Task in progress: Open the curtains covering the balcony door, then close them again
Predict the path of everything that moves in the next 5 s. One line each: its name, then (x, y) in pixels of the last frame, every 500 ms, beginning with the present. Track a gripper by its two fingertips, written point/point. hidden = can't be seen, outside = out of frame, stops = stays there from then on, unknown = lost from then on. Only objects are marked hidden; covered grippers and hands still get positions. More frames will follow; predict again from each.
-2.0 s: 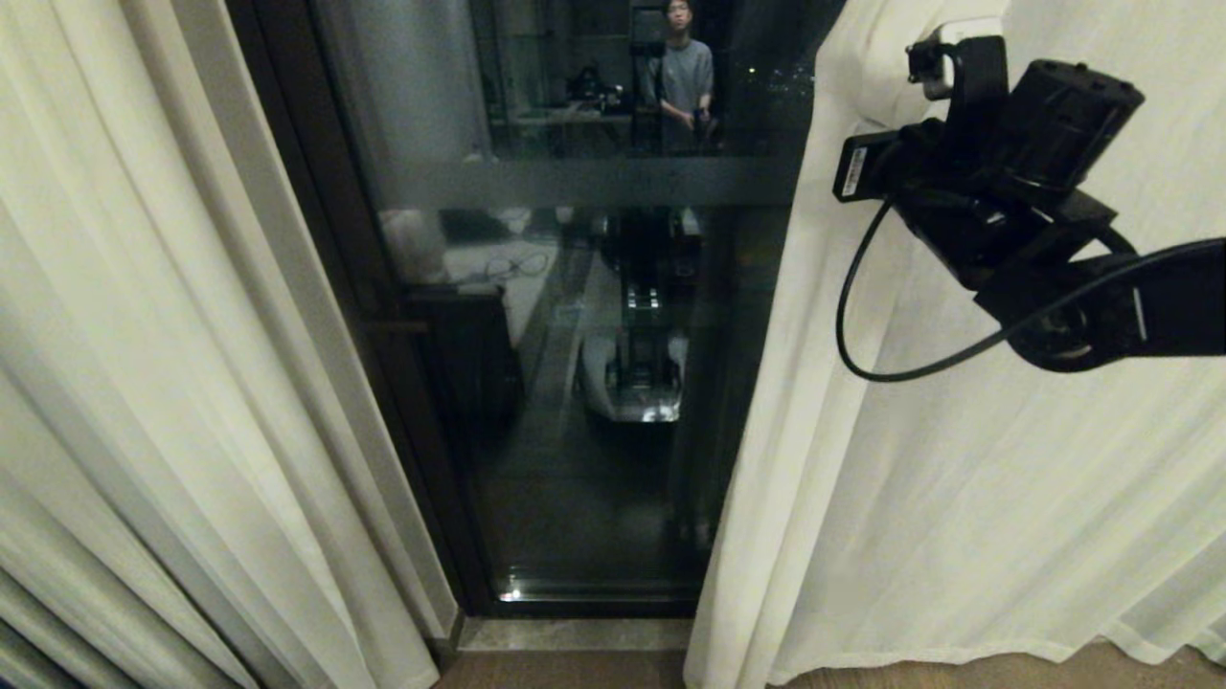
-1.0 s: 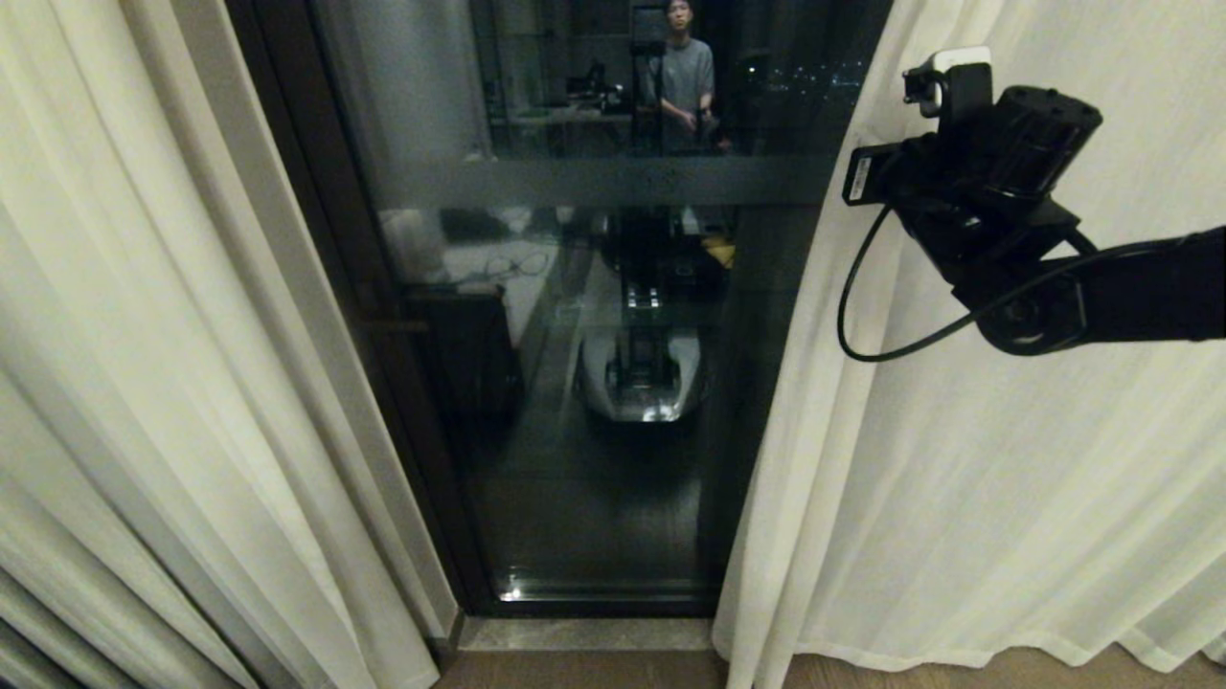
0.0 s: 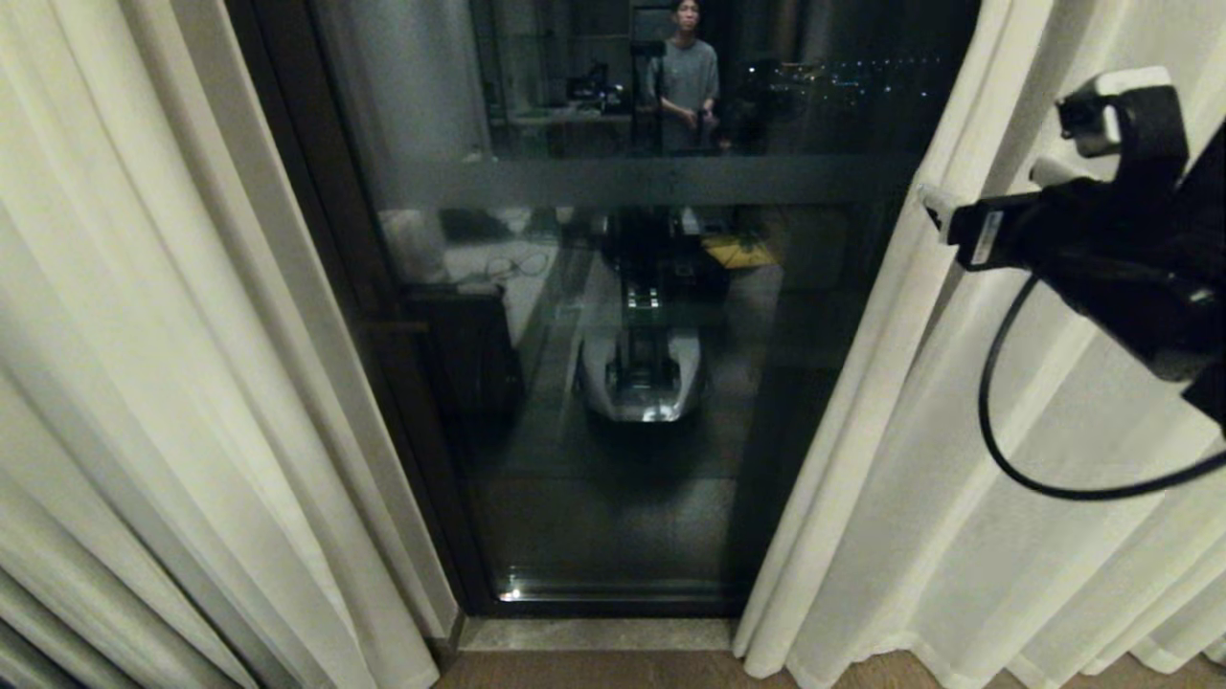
white sheer curtain: (1046, 360) (1069, 368) (1084, 373) (1081, 373) (1064, 369) (1048, 364) (1047, 364) (1055, 365) (1066, 367) stops
robot's right gripper: (931, 175)/(1040, 161) (1039, 294)/(1178, 281) (1148, 360)/(1215, 360) outside outside outside outside stops

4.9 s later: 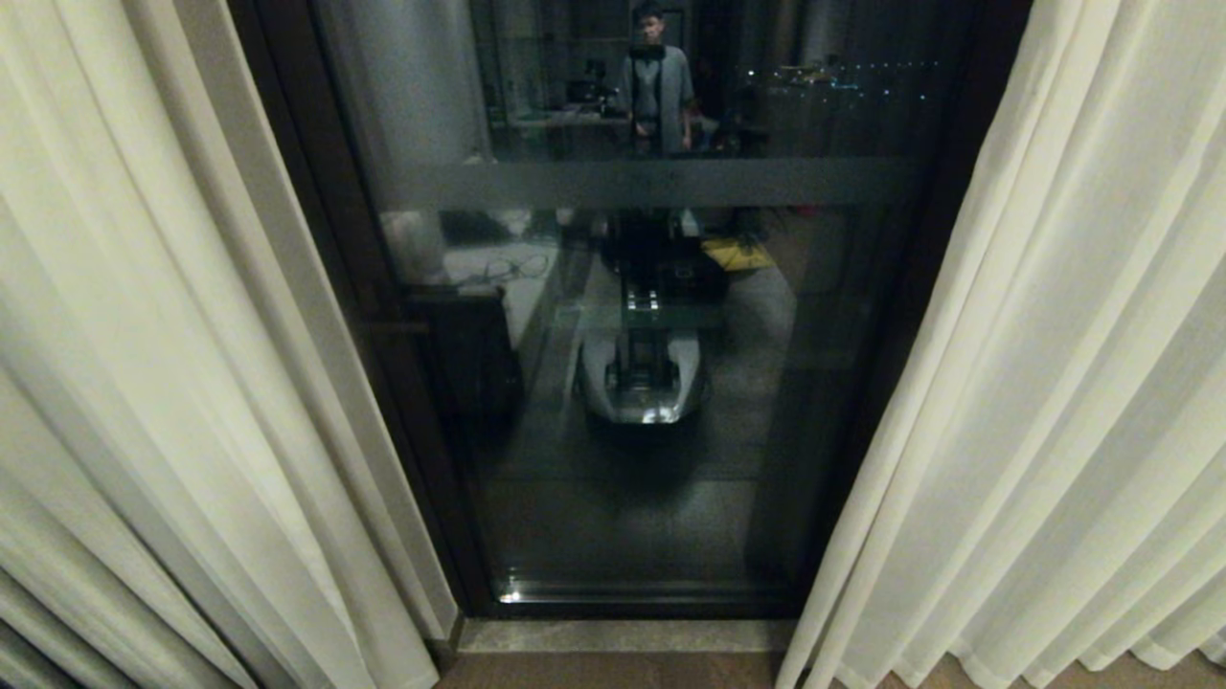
white sheer curtain: (1067, 367) (1072, 370) (1088, 376) (1096, 380) stops
white sheer curtain: (176, 335) (187, 335) (207, 334) stops
robot's left gripper: outside outside outside outside outside outside outside outside outside outside/(58, 156) (6, 186)/(118, 151)

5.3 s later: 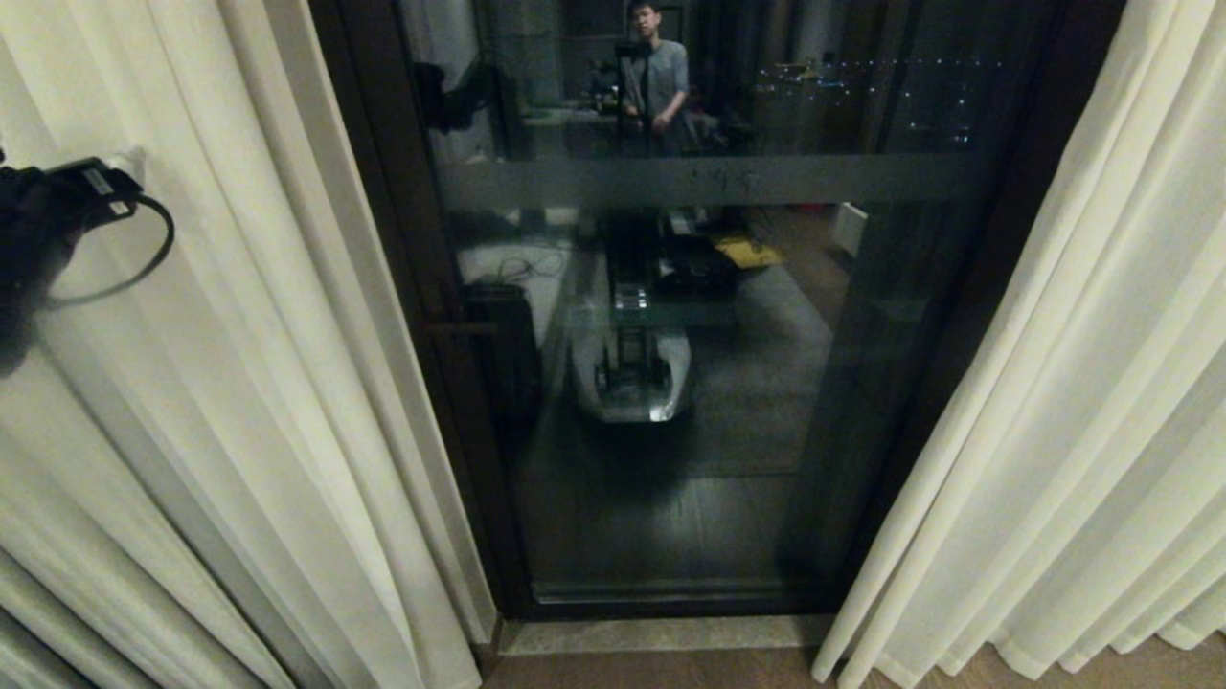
white sheer curtain: (217, 333) (217, 333) (217, 333) (217, 333) (218, 333) (217, 331) (223, 329) (232, 329) (240, 329) (258, 329) (282, 329)
robot's left gripper: (30, 181)/(136, 149) (84, 172)/(180, 147) (118, 172)/(207, 152) (137, 171)/(215, 154) (182, 165)/(186, 164) (203, 148)/(206, 148) (240, 142)/(243, 142) (271, 140)/(274, 140) (271, 128)/(274, 128) (346, 127)/(349, 126) (412, 135)/(415, 134)

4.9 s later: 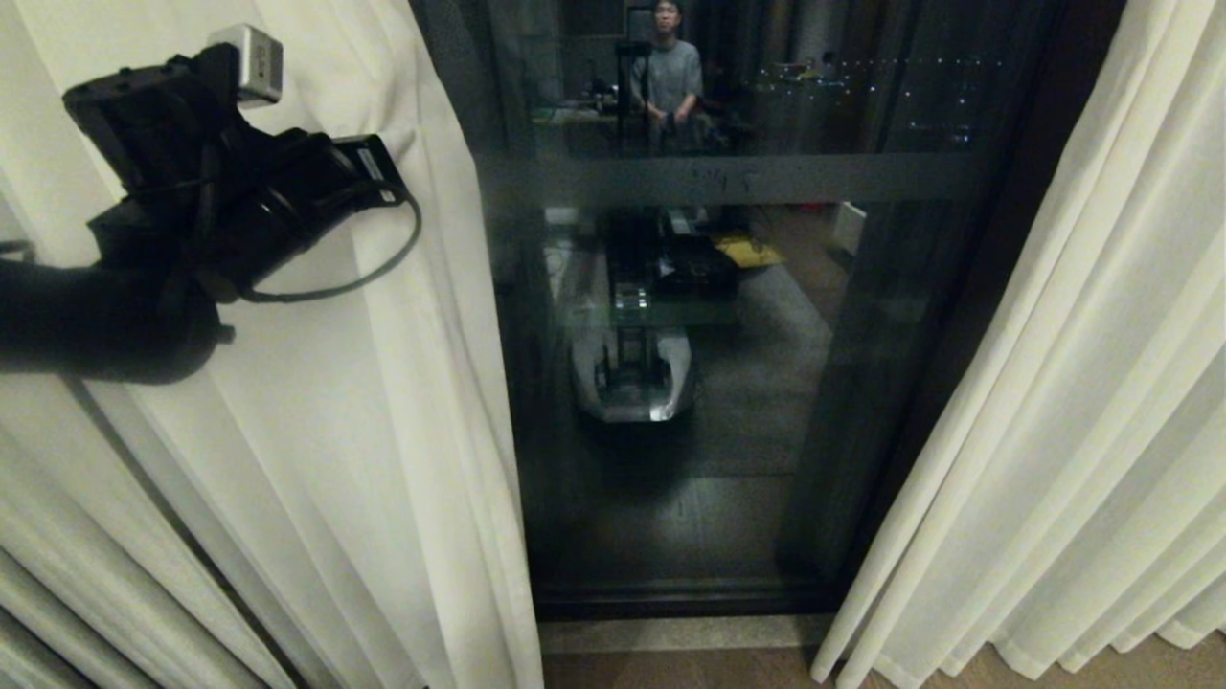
white sheer curtain: (1100, 383) (1100, 383) (1100, 383) (1100, 383) (1100, 383) (1073, 374) (1039, 360) (1008, 350) (973, 340) (937, 333) (903, 326)
white sheer curtain: (278, 329) (294, 329) (307, 329) (306, 329) (301, 329) (287, 329) (289, 331) (292, 335) stops
robot's left gripper: (400, 132)/(403, 132) (440, 140)/(443, 139) (475, 144)/(478, 143) (467, 144)/(470, 144) (465, 145)/(468, 144) (481, 152)/(484, 152) (499, 145)/(502, 145) (510, 147)/(513, 147) (517, 141)/(520, 141) (521, 133)/(524, 133) (527, 132)/(531, 132)

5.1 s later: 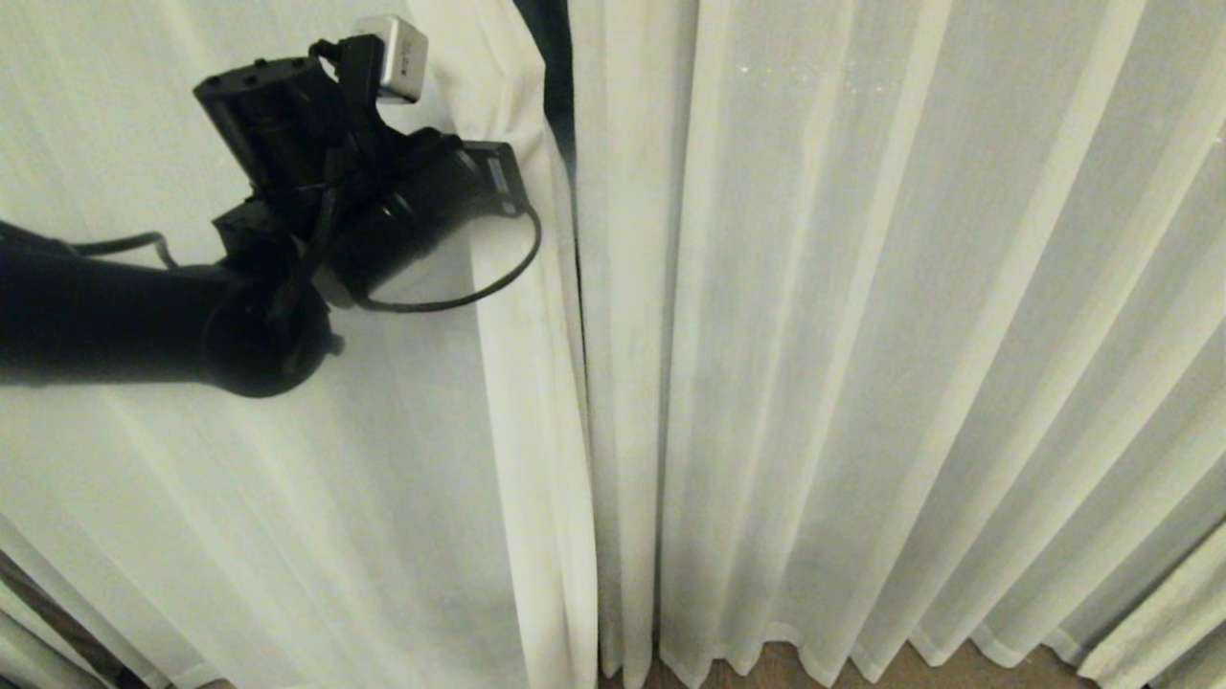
white sheer curtain: (898, 325) (890, 321) (881, 314) (874, 309) (872, 305) (872, 302) (875, 302) (883, 302) (880, 302) (867, 302) (852, 302)
white sheer curtain: (291, 343) (291, 343) (291, 344) (293, 344) (297, 344) (302, 344) (307, 343) (318, 339) (319, 343) (305, 348) (284, 350)
robot's left gripper: (528, 132)/(531, 132) (533, 132)/(536, 132) (537, 133)/(540, 133) (540, 130)/(544, 130) (545, 130)/(548, 130) (546, 133)/(549, 133) (565, 139)/(568, 139) (606, 144)/(609, 144) (616, 175)/(619, 175) (539, 186)/(541, 186) (485, 193)/(488, 193)

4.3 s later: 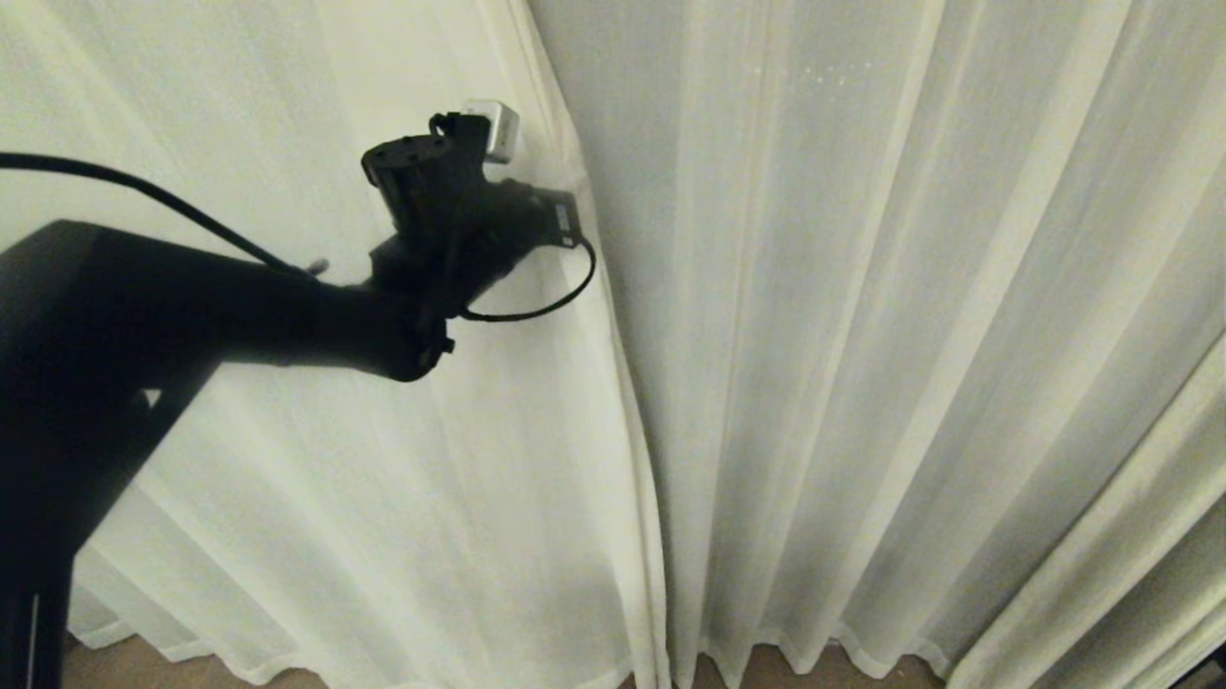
white sheer curtain: (874, 302) (859, 302) (844, 302) (829, 302) (820, 302) (799, 302) (772, 302) (750, 302) (746, 302) (751, 302) (759, 302)
white sheer curtain: (314, 346) (294, 349) (274, 352) (254, 354) (241, 359) (217, 365) (190, 370) (167, 372) (170, 373) (177, 373) (184, 373)
robot's left gripper: (579, 182)/(582, 182) (495, 184)/(498, 184) (480, 198)/(489, 198) (455, 201)/(504, 203) (399, 231)/(473, 234) (283, 292)/(382, 296) (209, 337)/(323, 344) (197, 352)/(261, 354) (163, 423)/(167, 423) (67, 605)/(72, 605) (87, 671)/(91, 672)

